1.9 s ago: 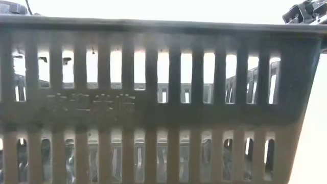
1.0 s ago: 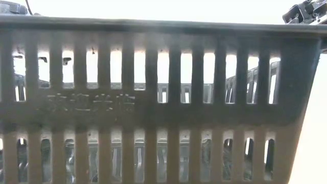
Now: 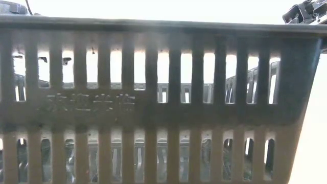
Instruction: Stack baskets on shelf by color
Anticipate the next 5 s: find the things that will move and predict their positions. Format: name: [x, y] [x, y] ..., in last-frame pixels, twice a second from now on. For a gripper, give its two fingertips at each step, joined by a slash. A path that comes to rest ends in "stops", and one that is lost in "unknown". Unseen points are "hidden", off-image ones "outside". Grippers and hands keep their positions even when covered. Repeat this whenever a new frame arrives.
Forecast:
left gripper: [46, 60]/[69, 59] [46, 60]/[69, 59] [46, 60]/[69, 59] [45, 60]/[69, 59] [39, 59]/[68, 58] [37, 58]/[69, 58] [36, 55]/[64, 55] [35, 50]/[59, 50] [35, 47]/[59, 47] [36, 45]/[60, 45] [39, 45]/[62, 45]
right gripper: [284, 41]/[301, 43] [278, 38]/[296, 41] [265, 22]/[284, 32] [243, 41]/[261, 43] [245, 45]/[275, 46] [258, 54]/[302, 62] [264, 54]/[304, 61] [263, 47]/[289, 48] [254, 29]/[263, 29] [208, 16]/[211, 16] [189, 31]/[198, 31]

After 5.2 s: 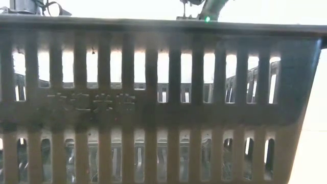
left gripper: [40, 45]/[62, 45] [40, 45]/[62, 45] [45, 50]/[64, 51] [55, 54]/[69, 55] [58, 45]/[78, 45] [60, 41]/[81, 41] [57, 41]/[76, 41] [51, 41]/[69, 41] [46, 43]/[64, 43] [41, 44]/[58, 44] [41, 51]/[58, 53]
right gripper: [189, 41]/[202, 42] [195, 48]/[216, 49] [196, 47]/[215, 48] [184, 40]/[200, 42] [157, 27]/[170, 30] [133, 23]/[147, 28] [127, 35]/[143, 40] [127, 39]/[143, 42] [118, 40]/[135, 43] [108, 41]/[128, 43] [111, 38]/[129, 40]

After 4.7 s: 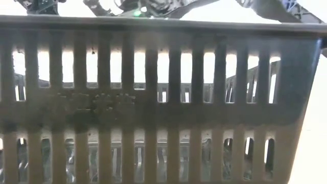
left gripper: [38, 45]/[56, 45] [42, 56]/[60, 58] [47, 66]/[63, 71] [49, 76]/[63, 78] [54, 78]/[68, 75] [59, 80]/[72, 79] [62, 82]/[72, 82] [70, 68]/[79, 67] [77, 50]/[87, 49] [72, 63]/[81, 63] [67, 77]/[75, 76]
right gripper: [105, 41]/[125, 43] [115, 36]/[131, 39] [124, 31]/[137, 34] [148, 25]/[158, 28] [170, 21]/[179, 26] [179, 22]/[188, 27] [189, 29]/[199, 34] [194, 36]/[207, 40] [195, 36]/[207, 40] [195, 38]/[208, 42] [196, 39]/[209, 43]

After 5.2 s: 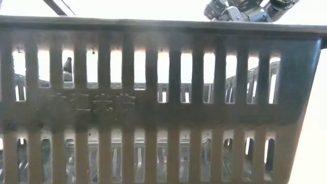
left gripper: [65, 82]/[73, 82] [63, 60]/[73, 60] [61, 38]/[74, 38] [73, 26]/[83, 25] [85, 13]/[92, 12] [113, 33]/[123, 33] [121, 33]/[129, 33] [130, 30]/[140, 30] [135, 20]/[140, 19] [128, 3]/[131, 3] outside
right gripper: [197, 40]/[209, 43] [188, 29]/[199, 33] [180, 18]/[189, 22] [172, 10]/[180, 13] [164, 3]/[171, 3] [178, 1]/[184, 1] [193, 30]/[217, 33] [207, 33]/[236, 35] [203, 16]/[212, 16] [210, 25]/[216, 25] [213, 41]/[226, 42]

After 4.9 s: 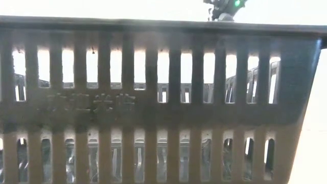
dark slotted plastic basket: [155, 101] [155, 101] [155, 101] [155, 101] [155, 101] [155, 101] [155, 101] [155, 101] [159, 99] [162, 97] [162, 97]
left gripper: outside outside [112, 30]/[123, 27] [112, 30]/[123, 27] [104, 35]/[116, 32] [103, 36]/[115, 33] [110, 31]/[122, 28] [111, 30]/[122, 27] outside [111, 43]/[126, 35] [111, 45]/[125, 38]
right gripper: [212, 40]/[225, 41] [217, 45]/[232, 46] [219, 47]/[237, 48] [220, 47]/[238, 49] [218, 46]/[236, 48] [221, 47]/[250, 49] [222, 51]/[286, 54] [233, 62]/[264, 62] [242, 57]/[259, 52] outside outside

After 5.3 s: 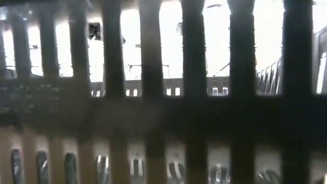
left gripper: [111, 47]/[125, 42] [111, 47]/[124, 42] [111, 48]/[124, 44] [106, 37]/[117, 34] outside outside outside outside outside outside outside
right gripper: [207, 7]/[232, 5] [197, 69]/[206, 76] [194, 76]/[207, 79] [196, 64]/[206, 66] [195, 31]/[204, 31] [196, 11]/[204, 12] [200, 22]/[205, 22] [203, 40]/[207, 39] [206, 52]/[208, 51] [207, 57]/[210, 56] [208, 60]/[211, 60]

